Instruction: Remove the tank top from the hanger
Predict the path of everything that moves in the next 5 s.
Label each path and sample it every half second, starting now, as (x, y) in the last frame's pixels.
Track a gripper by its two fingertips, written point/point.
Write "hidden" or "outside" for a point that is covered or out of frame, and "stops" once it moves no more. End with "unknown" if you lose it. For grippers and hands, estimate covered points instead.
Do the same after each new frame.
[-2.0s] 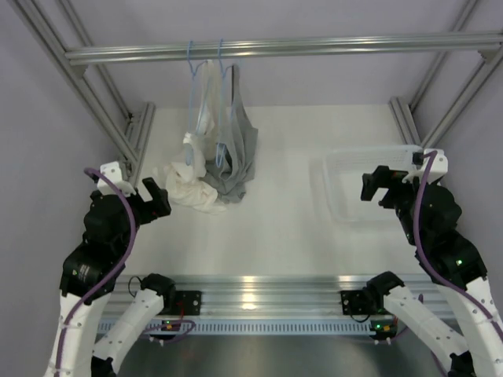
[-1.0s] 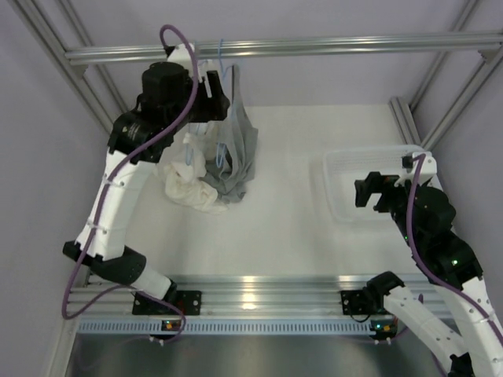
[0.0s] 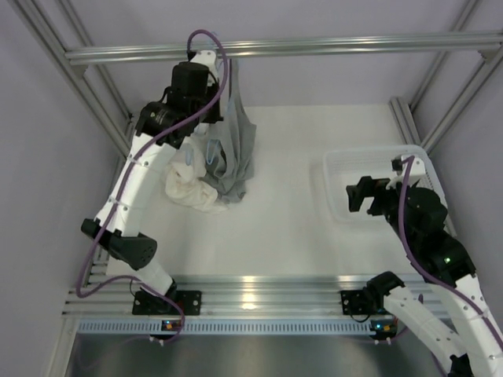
gray tank top: (232, 150) (227, 150) (233, 178) (236, 183) (238, 182) (244, 174) (246, 174) (250, 171) (248, 178) (242, 191) (239, 203)
light blue wire hanger: (218, 100) (218, 114) (229, 166) (233, 175) (236, 173) (234, 175) (230, 177) (232, 177) (232, 172) (237, 124) (235, 78)
robot's left gripper: (217, 107)/(217, 107) (214, 124)/(214, 124) (220, 182)/(220, 182) (225, 190)/(225, 190) (228, 188)/(228, 188) (222, 190)/(222, 190) (219, 193)/(219, 193) (224, 193)/(224, 193) (220, 193)/(220, 193) (229, 152)/(229, 152) (234, 102)/(234, 102)
robot's right gripper: (348, 186)/(379, 184) (344, 188)/(374, 185) (289, 172)/(309, 164) (262, 160)/(283, 148) (264, 155)/(264, 155) (292, 131)/(292, 131) (300, 132)/(300, 132) (303, 114)/(303, 114) (296, 133)/(296, 133) (280, 166)/(280, 166) (270, 198)/(270, 198)

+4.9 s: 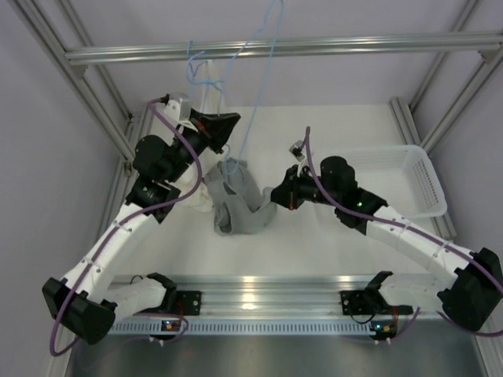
light blue wire hanger: (240, 75) (220, 87) (218, 140) (231, 131) (235, 103) (229, 99) (230, 100) (232, 101) stops
robot's left gripper: (239, 112)/(239, 112) (216, 100)/(216, 100) (212, 161)/(212, 161) (224, 147)/(224, 147) (232, 112)/(232, 112) (231, 112)/(231, 112) (229, 117)/(237, 117) (199, 151)/(231, 153) (181, 193)/(209, 201) (168, 201)/(196, 211) (169, 199)/(196, 210)
robot's right gripper: (266, 196)/(266, 196) (281, 196)/(281, 196) (289, 213)/(295, 211) (289, 193)/(315, 186) (306, 190)/(334, 184) (307, 192)/(335, 185) (307, 196)/(334, 190) (291, 204)/(316, 194) (258, 223)/(277, 206) (239, 221)/(257, 203) (240, 222)/(244, 218)

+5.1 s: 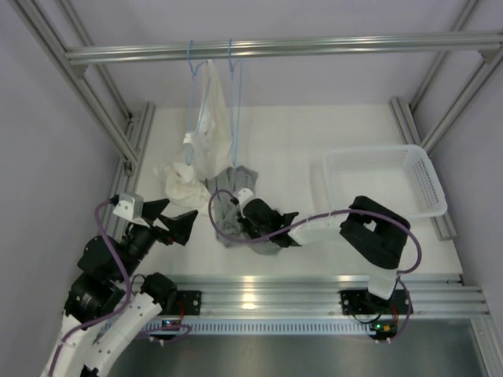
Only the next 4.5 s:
gray tank top: (243, 211) (268, 210) (311, 173) (366, 157) (387, 165) (378, 189) (375, 188) stops
robot's left gripper: (169, 199)/(196, 210) (164, 200)/(192, 210) (151, 201)/(180, 208) (148, 202)/(177, 208) (148, 202)/(177, 208) (148, 202)/(177, 208) (147, 202)/(176, 207) (135, 194)/(165, 185) (121, 201)/(152, 187) (126, 201)/(156, 189)
robot's right gripper: (246, 227)/(246, 227) (267, 201)/(267, 201) (314, 151)/(314, 151) (389, 118)/(389, 118) (390, 147)/(390, 147) (379, 174)/(379, 175) (369, 166)/(387, 173) (370, 139)/(404, 144) (402, 181)/(443, 184) (395, 194)/(434, 196)

